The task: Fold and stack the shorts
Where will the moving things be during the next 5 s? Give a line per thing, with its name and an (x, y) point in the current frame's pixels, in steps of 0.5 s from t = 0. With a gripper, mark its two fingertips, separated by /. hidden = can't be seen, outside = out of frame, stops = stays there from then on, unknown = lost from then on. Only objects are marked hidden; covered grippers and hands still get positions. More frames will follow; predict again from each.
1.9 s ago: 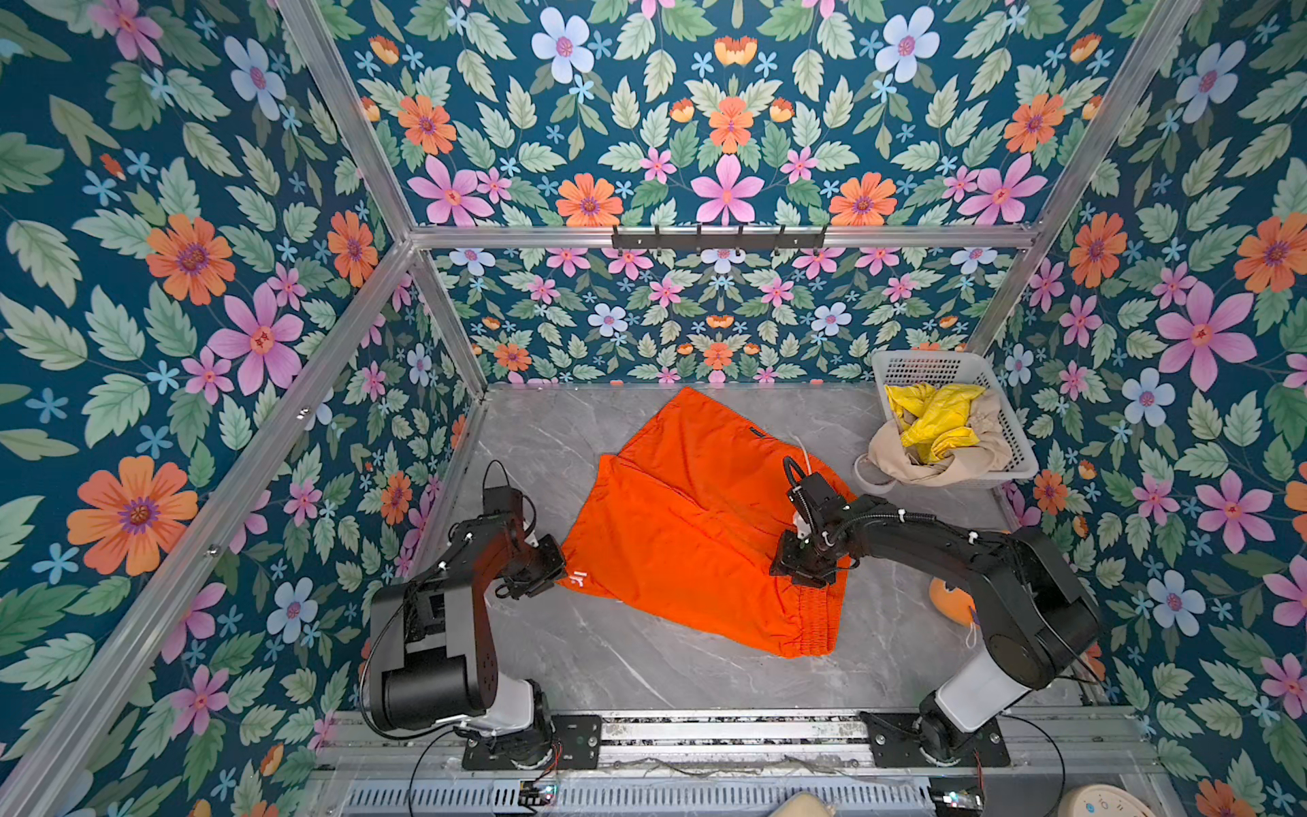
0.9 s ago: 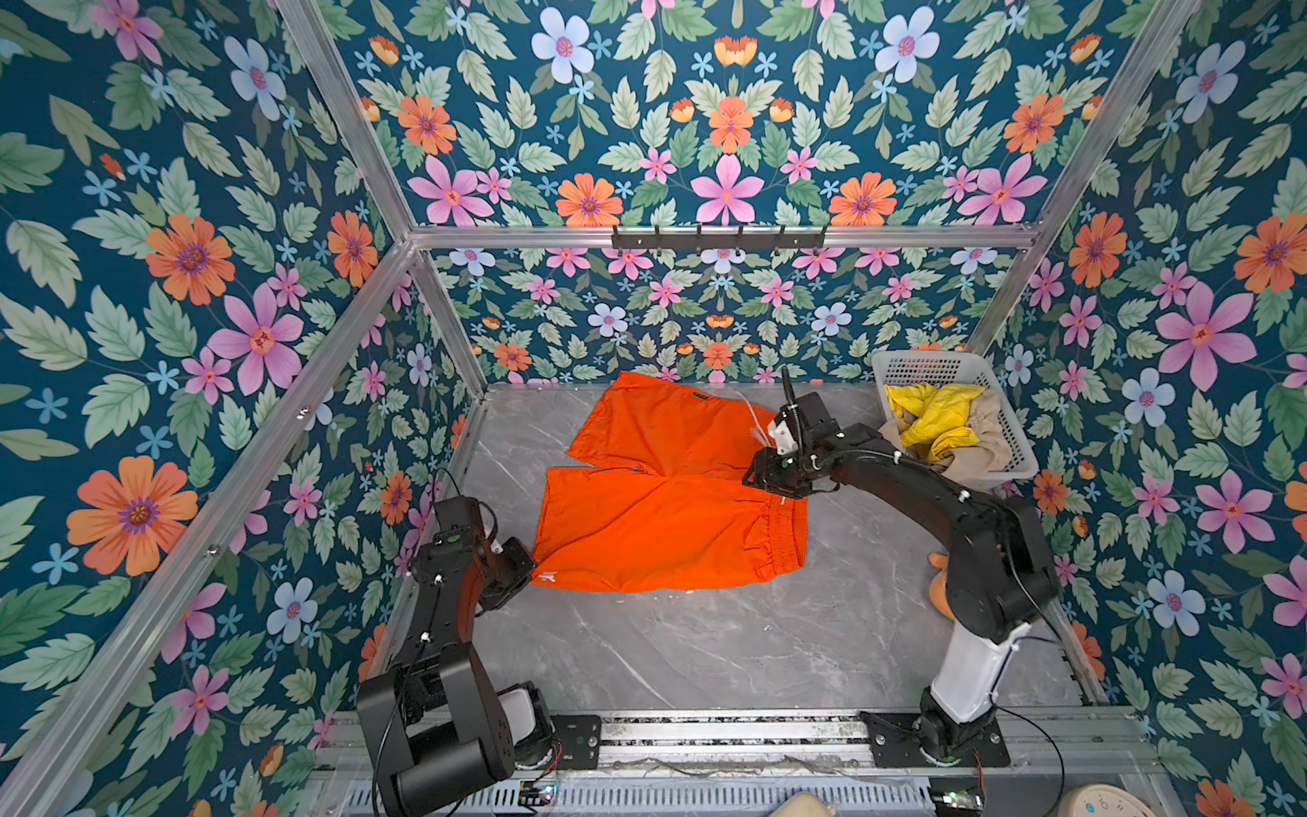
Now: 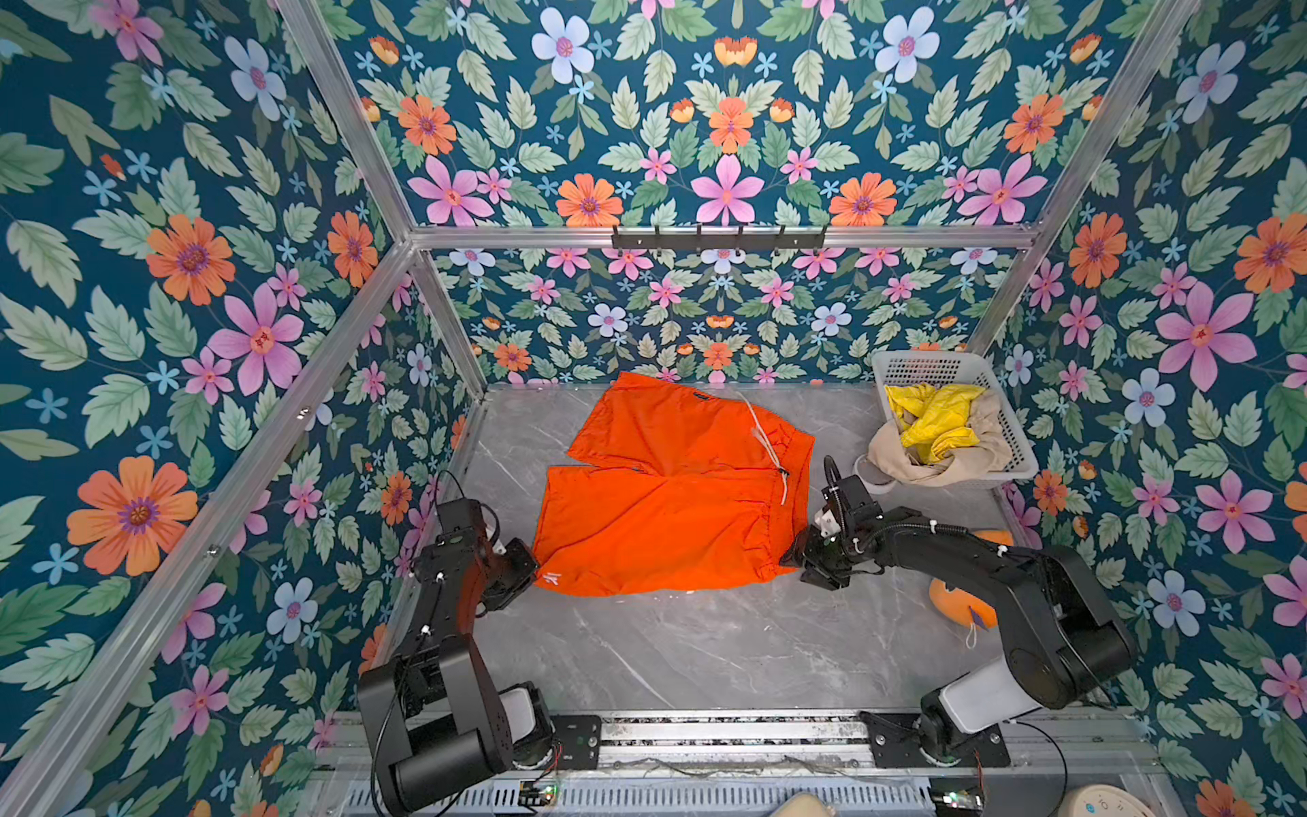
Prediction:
orange shorts: (678, 490) (678, 488) (696, 506) (702, 512) (697, 503) (702, 500) (706, 499) (708, 496) stops
robot's left gripper: (534, 579)/(535, 577) (530, 568)/(531, 568) (511, 563)/(512, 563) (505, 497)/(505, 496) (553, 422)/(554, 422) (591, 401)/(591, 401) (609, 385)/(610, 385) (612, 382)/(613, 381) (605, 359)/(606, 359) (593, 377)/(594, 377) (582, 396)/(582, 396)
robot's right gripper: (780, 562)/(801, 577) (784, 557)/(787, 559) (806, 625)/(809, 627) (818, 581)/(820, 584) (817, 567)/(819, 569) stops

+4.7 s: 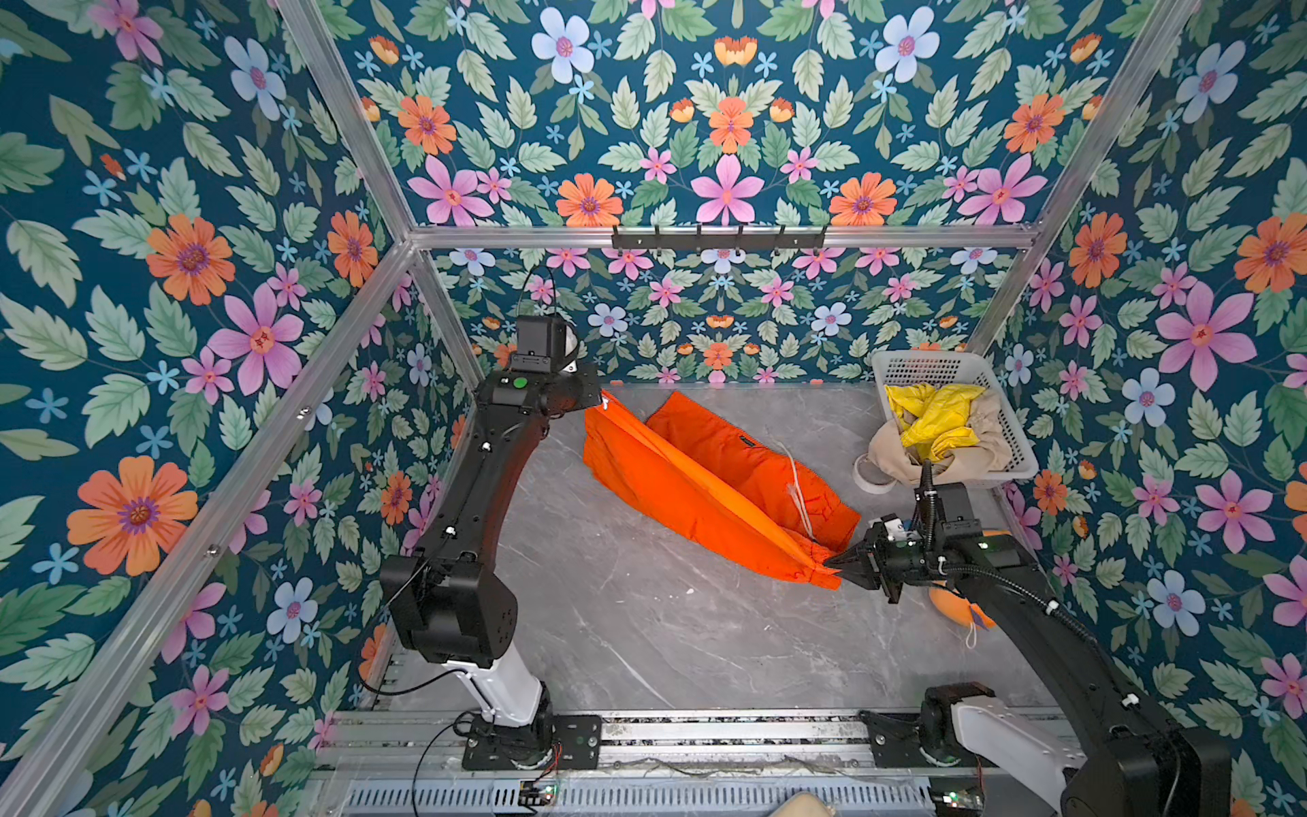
orange shorts: (713, 486) (713, 487) (713, 488) (716, 488) (721, 488) (721, 488) (721, 488) (723, 490) (723, 508) (719, 529) (715, 533)
robot's left gripper: (586, 387)/(587, 387) (585, 397)/(585, 397) (598, 385)/(599, 385) (616, 385)/(617, 385) (628, 397)/(629, 396) (625, 393)/(648, 385) (620, 411)/(643, 404) (626, 468)/(647, 461) (613, 501)/(636, 492) (600, 515)/(623, 505) (624, 483)/(642, 476)
robot's right gripper: (824, 564)/(826, 567) (823, 562)/(824, 565) (821, 551)/(822, 554) (828, 541)/(829, 544) (831, 530)/(832, 535) (846, 482)/(854, 506) (828, 479)/(842, 496) (784, 513)/(800, 527) (795, 534)/(810, 548) (796, 525)/(813, 536) (716, 502)/(732, 509)

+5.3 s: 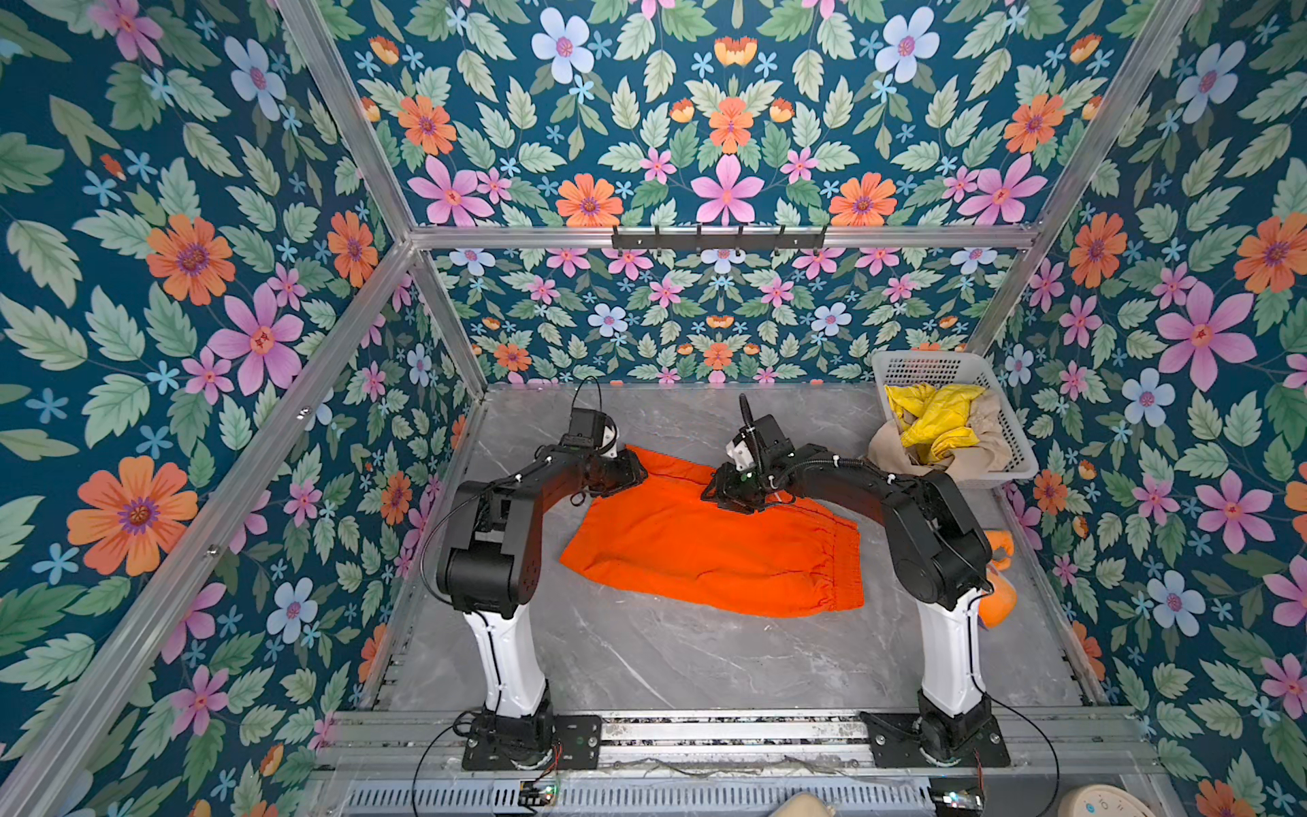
orange shorts: (713, 535) (713, 537) (713, 533) (713, 533) (713, 533) (713, 533) (706, 530) (697, 527) (703, 529) (721, 531) (749, 535)
robot's left gripper: (628, 482)/(646, 474) (635, 460)/(653, 452) (635, 424)/(656, 417) (776, 489)/(795, 509) (854, 561)/(863, 594) (832, 583)/(839, 620) (827, 578)/(833, 599) (815, 575)/(820, 584) (824, 574)/(829, 583) (807, 536)/(825, 560) (658, 505)/(685, 504)
robot's right gripper: (704, 495)/(719, 502) (721, 478)/(735, 488) (744, 460)/(759, 471) (863, 531)/(875, 550) (895, 553)/(901, 575) (893, 555)/(897, 577) (884, 560)/(889, 586) (854, 557)/(859, 592) (824, 544)/(830, 577) (830, 541)/(832, 546) (862, 518)/(867, 522)

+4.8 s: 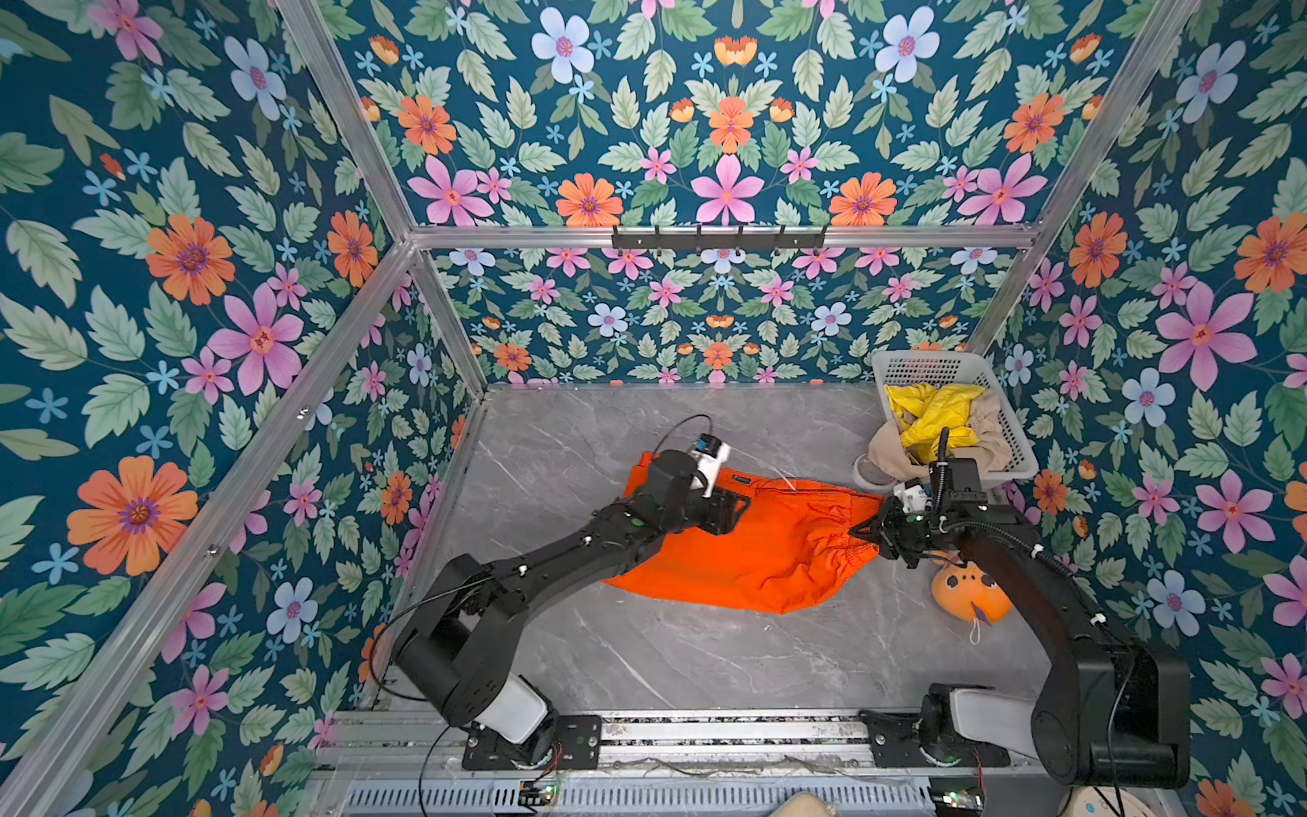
robot's left gripper: (723, 493)/(748, 503) (634, 530)/(658, 523) (653, 540)/(665, 536) (661, 537)/(665, 536) (662, 536)/(665, 535) (643, 535)/(656, 531) (664, 520)/(674, 518) (646, 544)/(664, 541) (652, 541)/(669, 538) (637, 544)/(659, 541) (718, 498)/(731, 498)
robot's right gripper: (850, 531)/(853, 536) (867, 497)/(872, 499) (841, 477)/(848, 478) (774, 488)/(780, 487) (715, 499)/(722, 497) (714, 504)/(720, 503) (735, 483)/(742, 482) (788, 478)/(794, 478) (808, 464)/(814, 465) (841, 461)/(847, 462) (831, 459)/(838, 461)

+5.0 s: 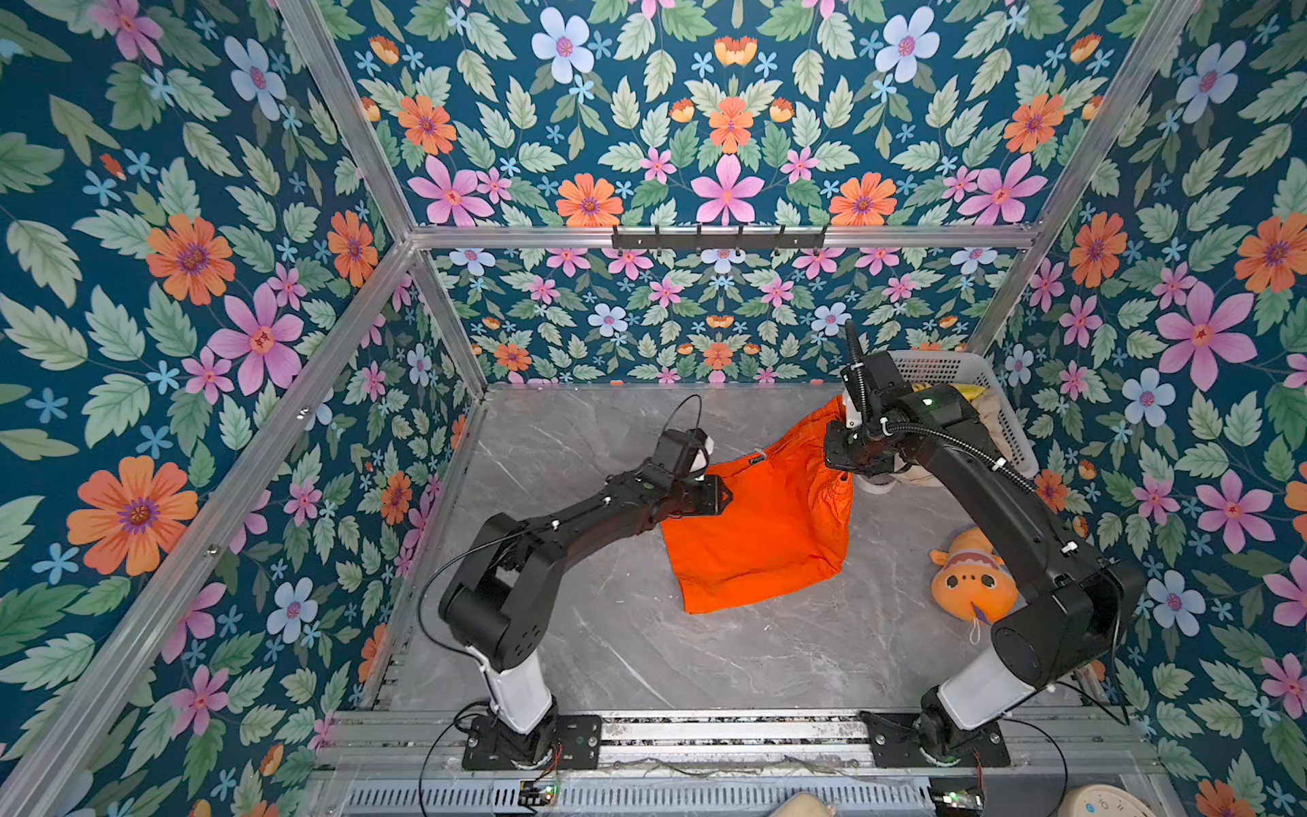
robot's left gripper: (718, 498)/(731, 498) (782, 505)/(792, 504) (804, 500)/(814, 498) (710, 498)/(725, 493) (688, 540)/(701, 535) (693, 540)/(699, 538) (694, 539)/(700, 537) (659, 530)/(676, 524) (698, 524)/(714, 521) (693, 538)/(707, 535) (676, 526)/(694, 522)
robot's right gripper: (831, 459)/(838, 461) (827, 453)/(834, 454) (821, 453)/(827, 455) (807, 465)/(813, 465) (790, 472)/(797, 471) (757, 489)/(763, 488) (726, 516)/(732, 515) (700, 516)/(724, 514) (756, 518)/(777, 523) (791, 514)/(816, 526) (799, 546)/(822, 559)

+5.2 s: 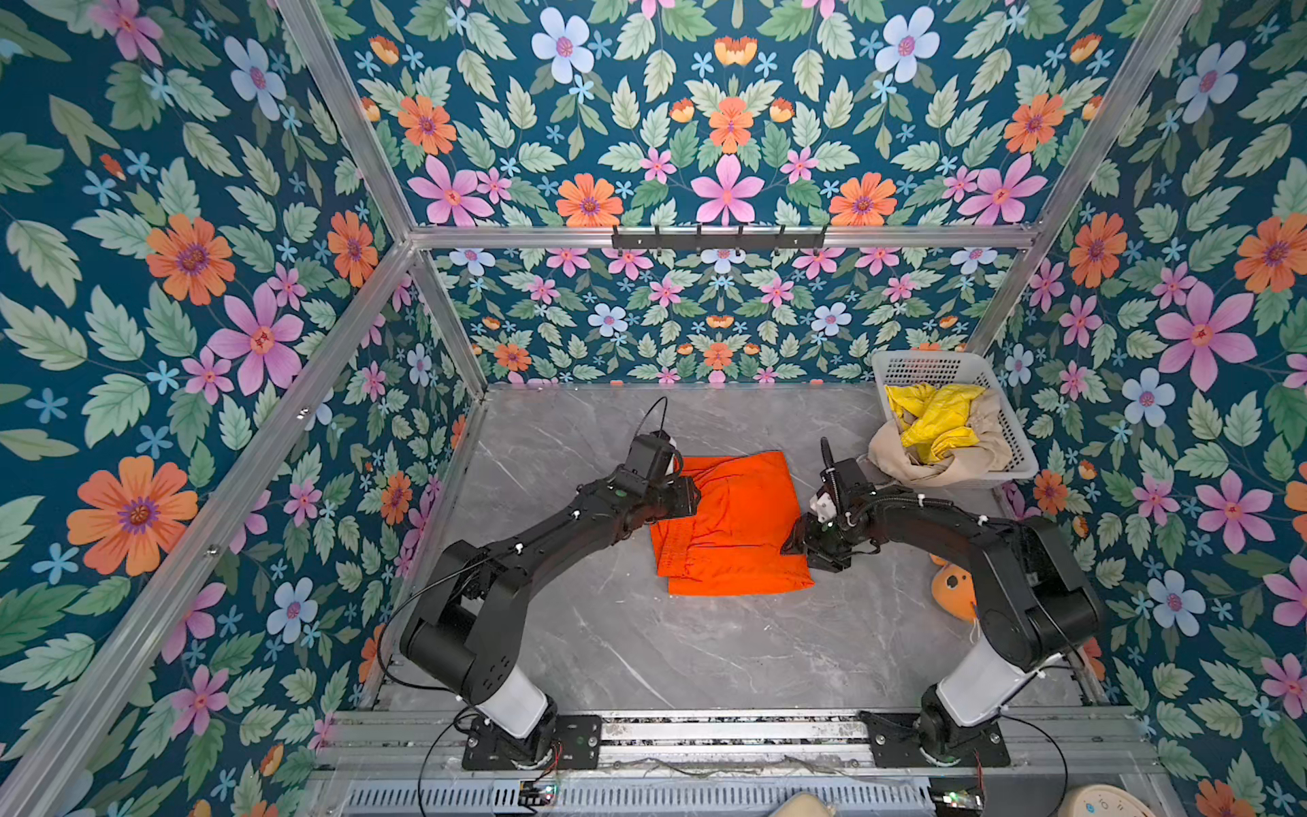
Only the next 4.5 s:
orange shorts: (729, 525) (702, 518) (661, 505) (605, 485) (574, 472) (568, 472) (574, 460) (559, 454) stops
robot's left gripper: (679, 499)/(699, 496) (685, 529)/(709, 528) (624, 515)/(647, 513) (561, 485)/(581, 478) (551, 458)/(571, 449) (618, 470)/(637, 466) (623, 448)/(640, 443) (606, 435)/(622, 428) (597, 430)/(616, 423) (619, 411)/(644, 408)
robot's right gripper: (782, 551)/(805, 563) (743, 540)/(767, 551) (790, 533)/(815, 545) (815, 552)/(842, 564) (815, 547)/(842, 559) (814, 531)/(839, 543) (821, 539)/(847, 552) (826, 543)/(852, 555) (824, 537)/(850, 550) (855, 490)/(884, 503)

